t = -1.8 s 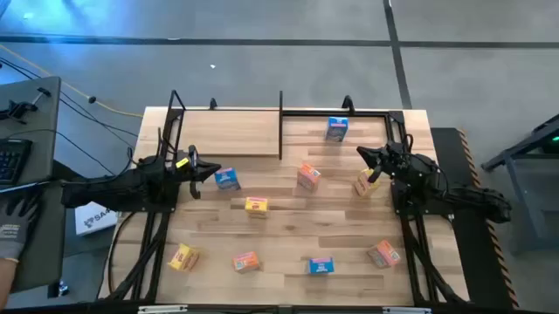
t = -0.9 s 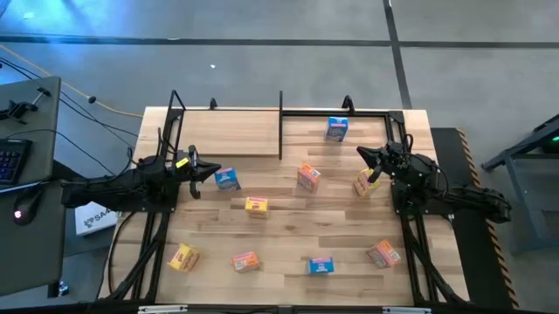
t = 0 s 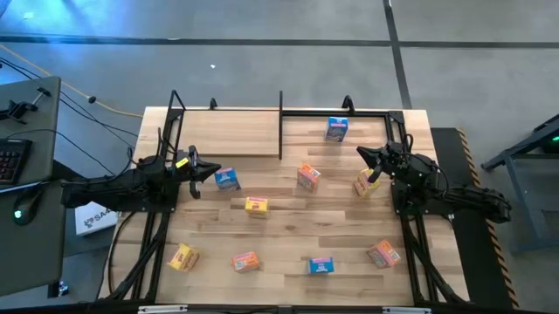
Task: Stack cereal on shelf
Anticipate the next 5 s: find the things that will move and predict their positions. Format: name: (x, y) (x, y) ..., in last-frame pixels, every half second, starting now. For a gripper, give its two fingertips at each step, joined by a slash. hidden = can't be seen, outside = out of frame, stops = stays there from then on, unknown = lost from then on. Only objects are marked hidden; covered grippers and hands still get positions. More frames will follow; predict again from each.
orange cereal box: (308, 176) (308, 176) (308, 176) (308, 176) (308, 176) (308, 176) (297, 176) (263, 149) (245, 127) stops
robot's left gripper: (221, 167)/(221, 167) (220, 160)/(220, 161) stops
robot's right gripper: (357, 148)/(357, 148) (375, 130)/(375, 130) (347, 142)/(349, 139) (309, 167)/(317, 154) (302, 179)/(311, 165) (306, 180)/(313, 171) (302, 177)/(305, 172) (266, 143)/(267, 136) (249, 118)/(250, 111) (249, 127)/(250, 121) (249, 129)/(250, 120)

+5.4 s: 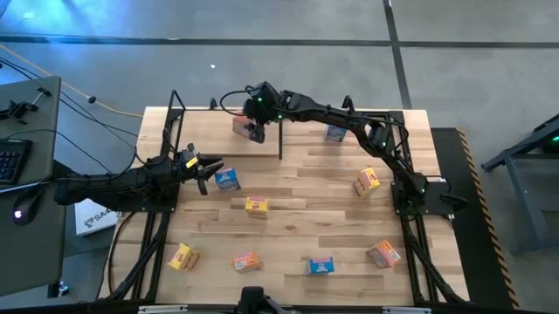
orange cereal box: (245, 126) (240, 122) (238, 120) (235, 119) (235, 119) (234, 118) (233, 117) (228, 111) stops
robot's left gripper: (222, 160)/(224, 164) (222, 160)/(224, 164) (223, 161)/(223, 162) (222, 154)/(222, 155) (234, 138)/(235, 139) (249, 124)/(249, 124) (244, 115)/(245, 115) (244, 111)/(244, 111) (241, 122)/(242, 123) (227, 163)/(228, 169) (223, 169)/(227, 183)
robot's right gripper: (244, 127)/(247, 115) (250, 125)/(251, 117) (245, 121)/(246, 120) (249, 118)/(249, 118) (271, 122)/(271, 122) (295, 122)/(295, 122) (299, 121)/(299, 121) (299, 121)/(299, 121) (299, 128)/(299, 128) (292, 153)/(292, 153) (290, 161)/(290, 161)

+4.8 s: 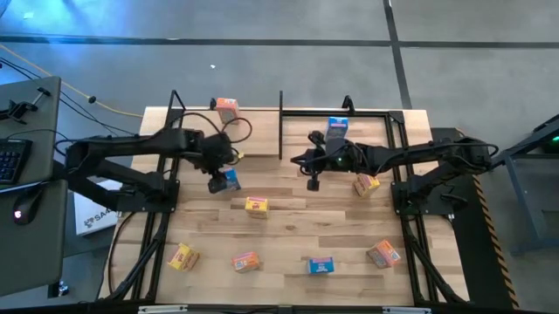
blue cereal box: (227, 179) (223, 165) (218, 151) (214, 138) (224, 133) (234, 128) (244, 123) (251, 117) stops
robot's left gripper: (223, 167)/(227, 181) (224, 170)/(227, 183) (224, 171)/(225, 179) (210, 133)/(211, 141) (201, 116)/(203, 124) (210, 118)/(212, 126) (238, 117)/(239, 126) (252, 109)/(253, 119) (251, 105)/(252, 117) (243, 102)/(244, 112) (228, 123)/(228, 124)

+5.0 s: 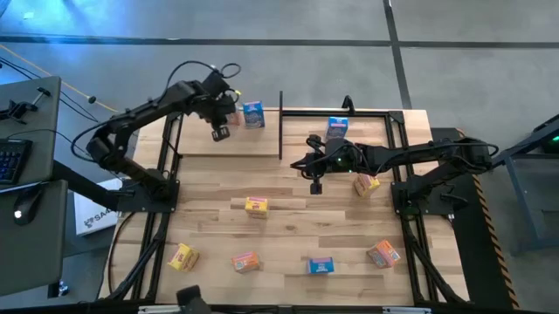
yellow cereal box: (256, 207) (256, 207) (256, 207) (256, 207) (256, 207) (256, 207) (256, 207) (252, 200) (228, 166) (210, 133) (208, 130)
robot's left gripper: (228, 123)/(228, 124) (250, 119)/(250, 119) (250, 113)/(250, 114) (250, 125)/(250, 125) (248, 183)/(246, 189) (259, 194)/(256, 210) (259, 195)/(257, 210) (257, 199)/(255, 208) (223, 155)/(223, 164) (210, 126)/(211, 134) (208, 123)/(209, 131)

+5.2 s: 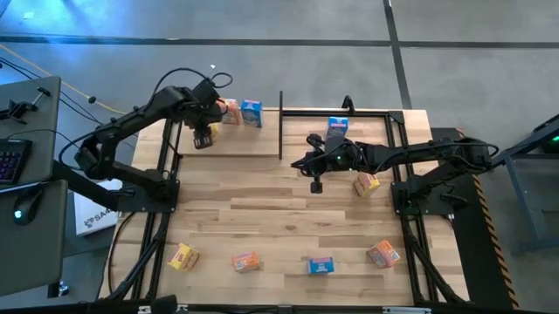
yellow cereal box: (207, 128) (207, 129) (207, 129) (207, 129) (207, 129) hidden (208, 125) (207, 120) (207, 116) hidden hidden
robot's left gripper: (207, 125)/(208, 133) (202, 117)/(204, 129) (203, 142)/(205, 148) (207, 143)/(207, 144) (208, 140)/(208, 140) (206, 137)/(206, 137) (209, 135)/(209, 135) (212, 131)/(212, 131) (211, 127)/(211, 127) (212, 122)/(212, 122) (211, 120)/(211, 120)

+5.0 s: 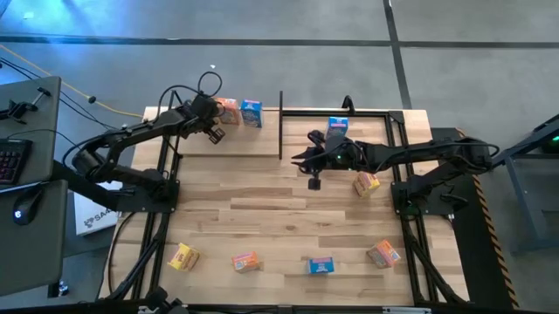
yellow cereal box: (367, 181) (367, 181) (367, 181) (367, 181) (367, 181) (367, 181) (344, 180) (307, 177) (273, 174) (256, 173) (252, 176)
robot's left gripper: (211, 120)/(211, 120) (218, 123)/(218, 123) (236, 136)/(236, 136) (238, 144)/(238, 144) (237, 146)/(237, 146) (237, 147)/(237, 147) (237, 147)/(237, 147) (238, 148)/(238, 148) (238, 150)/(238, 150) (238, 153)/(238, 153) (238, 158)/(239, 160)
robot's right gripper: (291, 162)/(292, 159) (318, 153)/(319, 140) (336, 134)/(339, 121) (336, 143)/(341, 130) (358, 179)/(371, 171) (364, 185)/(379, 178) (362, 184)/(370, 180) (331, 173)/(337, 167) (271, 178)/(272, 169) (257, 176)/(257, 168) (252, 180)/(251, 166)

